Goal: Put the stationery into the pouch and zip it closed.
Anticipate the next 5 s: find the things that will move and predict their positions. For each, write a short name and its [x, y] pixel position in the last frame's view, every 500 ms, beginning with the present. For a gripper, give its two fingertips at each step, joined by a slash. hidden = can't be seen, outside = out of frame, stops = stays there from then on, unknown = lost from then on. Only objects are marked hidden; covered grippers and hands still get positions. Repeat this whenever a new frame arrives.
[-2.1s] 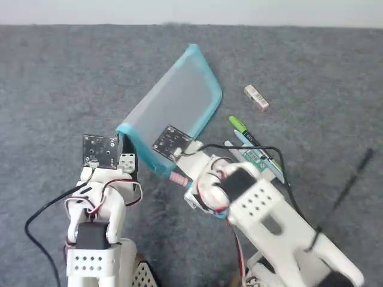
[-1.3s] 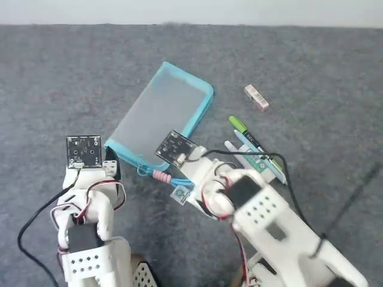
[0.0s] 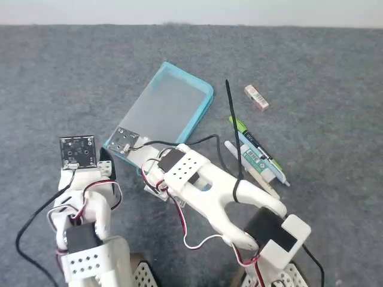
translucent pouch with blue trim: [161, 117] [177, 113] [187, 112] [188, 118] [188, 125] [183, 126] [174, 127] [167, 127] [161, 128] [145, 125] [145, 125]
left gripper: [90, 151]/[102, 147] [104, 148]/[117, 146] [118, 147]/[140, 146] [127, 147]/[161, 149] [131, 148]/[162, 152] [136, 149]/[152, 152] [132, 149]/[138, 150] [125, 150]/[131, 150] [121, 151]/[127, 151] [106, 151]/[112, 151] [106, 150]/[112, 150]
right gripper: [163, 179]/[168, 174] [194, 159]/[199, 155] [214, 147]/[219, 143] [214, 152]/[219, 147] [212, 160]/[217, 155] [211, 163]/[217, 158] [211, 165]/[216, 160] [214, 164]/[224, 157] [220, 163]/[238, 151] [256, 158]/[273, 147] [261, 162]/[278, 152]

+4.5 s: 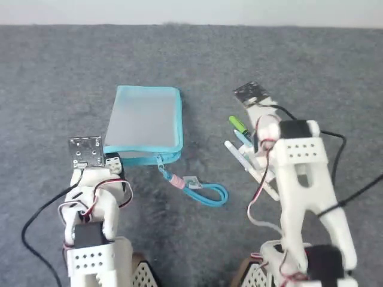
translucent pouch with blue trim: [145, 125] [145, 125] [145, 125] [145, 125] [145, 125] [145, 125] [154, 124] [169, 122] [175, 121] [168, 123] [168, 123]
green and black highlighter: [256, 144] [256, 144] [256, 145] [254, 146] [254, 146] [255, 146] [253, 145] [248, 143] [233, 152] [202, 178] [200, 184]
lavender and cream pen: [252, 170] [251, 171] [249, 172] [244, 177] [244, 177] [244, 177] [244, 177] [244, 177] [244, 177] hidden hidden
left gripper: [106, 151]/[112, 151] [106, 150]/[112, 150] [105, 149]/[111, 149] [105, 149]/[111, 149] [106, 150]/[112, 150] [106, 150]/[112, 150] [116, 149]/[122, 150] [132, 148]/[138, 149] [137, 147]/[143, 148] [127, 147]/[133, 148] [127, 147]/[133, 148]
right gripper: [256, 158]/[273, 147] [261, 162]/[278, 152] [265, 166]/[281, 157] [261, 166]/[276, 157] [258, 160]/[271, 152] [261, 161]/[270, 155] [262, 162]/[269, 157] [261, 161]/[267, 156] [247, 169]/[253, 163] [217, 191]/[221, 185] [212, 194]/[217, 188]

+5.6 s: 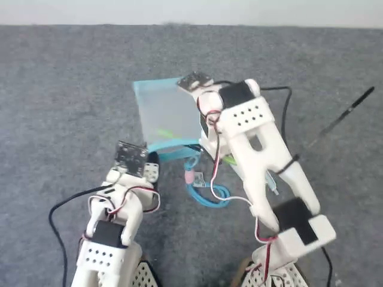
green and black highlighter: [197, 147] [178, 127] [162, 111] [162, 111] [162, 111] [162, 111] [162, 111] [162, 111] [161, 110] [159, 109] [157, 108]
light blue pen: [257, 162] hidden hidden [257, 162] [257, 162] [262, 161] [263, 154] [235, 158] [209, 170] [202, 164] [195, 158]
lavender and cream pen: [244, 177] [244, 177] [244, 177] [244, 177] [242, 178] [237, 181] [237, 181] [237, 181] [237, 181] hidden hidden
left gripper: [148, 150]/[154, 151] [142, 149]/[148, 151] [137, 149]/[143, 150] stops
right gripper: [211, 157]/[215, 151] [214, 147]/[223, 139] [227, 147]/[241, 138] [253, 169]/[267, 160] [259, 176]/[273, 167] [267, 179]/[278, 171] [271, 174]/[278, 168] [246, 175]/[252, 170] [220, 183]/[226, 177] [213, 176]/[218, 170] [205, 169]/[210, 163]

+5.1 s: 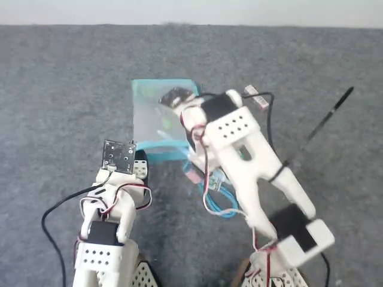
translucent pouch with blue trim: [168, 120] [168, 121] [172, 122] [169, 127] [171, 127] [170, 127] [169, 127] stops
green and black highlighter: [157, 108] [162, 107] [171, 106] [174, 109] [177, 109] [174, 110] [174, 110] [174, 110] [174, 108] [174, 108] [171, 107]
light blue pen: [194, 157] [180, 141] [176, 141] [170, 139] [168, 134] [175, 130] [177, 129] [177, 128] [178, 127] [178, 127] hidden
green and white glue stick: [244, 170] [244, 170] [244, 170] [244, 170] [244, 170] [244, 170] [244, 170] [247, 170] [237, 168] [199, 176] [171, 160]
left gripper: [136, 148]/[142, 149] [142, 150]/[148, 151] [135, 149]/[141, 151] [126, 153]/[132, 154] [130, 154]/[136, 155] [130, 153]/[136, 154] stops
right gripper: [203, 168]/[209, 162] [185, 137]/[197, 127] [212, 135]/[226, 126] [241, 181]/[256, 170] [241, 184]/[257, 175] [241, 183]/[258, 173] [241, 182]/[256, 173] [245, 182]/[258, 174] [239, 184]/[250, 177] [206, 189]/[214, 180] [182, 176]/[189, 166]

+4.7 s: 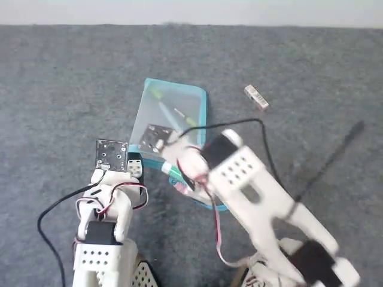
translucent pouch with blue trim: [169, 125] [167, 124] [160, 116] [168, 119] stops
green and black highlighter: [174, 108] [169, 106] [154, 102] [164, 102] stops
light blue pen: [178, 127] hidden [157, 111] [166, 111] stops
green and white glue stick: [184, 179] [162, 146] [142, 117] [140, 111] stops
lavender and cream pen: hidden [233, 184] [233, 184] [233, 184] [233, 184] [233, 184] [233, 184] [236, 182] [246, 175] [249, 172] [263, 164]
left gripper: [129, 151]/[135, 152] [129, 150]/[135, 151] [137, 150]/[143, 151] stops
right gripper: [193, 191]/[199, 181] [175, 166]/[183, 157] [170, 147]/[183, 137] [190, 139]/[203, 130] [210, 162]/[224, 152] [229, 191]/[243, 181] [238, 203]/[251, 194] [242, 200]/[252, 193] [253, 189]/[259, 183] [253, 180]/[258, 174] [271, 181]/[278, 175]

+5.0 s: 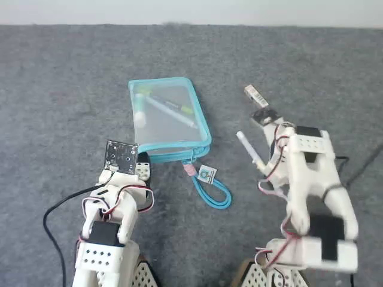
translucent pouch with blue trim: [169, 120] [169, 120] [169, 120] [169, 120] [168, 120] [163, 119] [159, 118] [164, 123] [170, 128] [173, 130] [175, 129]
green and black highlighter: [166, 102] [166, 102] [166, 102] [166, 102] [165, 102] [159, 102] [155, 102] [164, 106] [174, 109] [178, 111] [179, 111]
light blue pen: [168, 112] [168, 112] [168, 112] [168, 112] [167, 112] [162, 110] [159, 110] [166, 116] [174, 122] [178, 124] [179, 123]
green and white glue stick: [139, 110] [139, 110] [139, 110] [139, 110] [139, 110] [135, 111] [133, 111] [145, 111] [158, 112] [163, 112] [164, 111]
lavender and cream pen: [263, 164] [262, 163] [264, 155] [206, 182] [194, 159] [178, 139] [171, 133] [168, 133] stops
left gripper: [138, 150]/[144, 151] [138, 150]/[144, 151] [138, 150]/[144, 151] [139, 152]/[145, 153] [139, 152]/[145, 153] [139, 152]/[145, 153] [137, 151]/[143, 153] [135, 153]/[141, 154] stops
right gripper: [271, 181]/[278, 175] [271, 187]/[281, 179] [273, 175]/[279, 169] [222, 197]/[227, 191] [207, 173]/[212, 167] [191, 154]/[198, 146] [196, 145]/[208, 134] [222, 136]/[236, 126] [249, 128]/[265, 118] [255, 119]/[272, 109] [249, 109]/[266, 99]

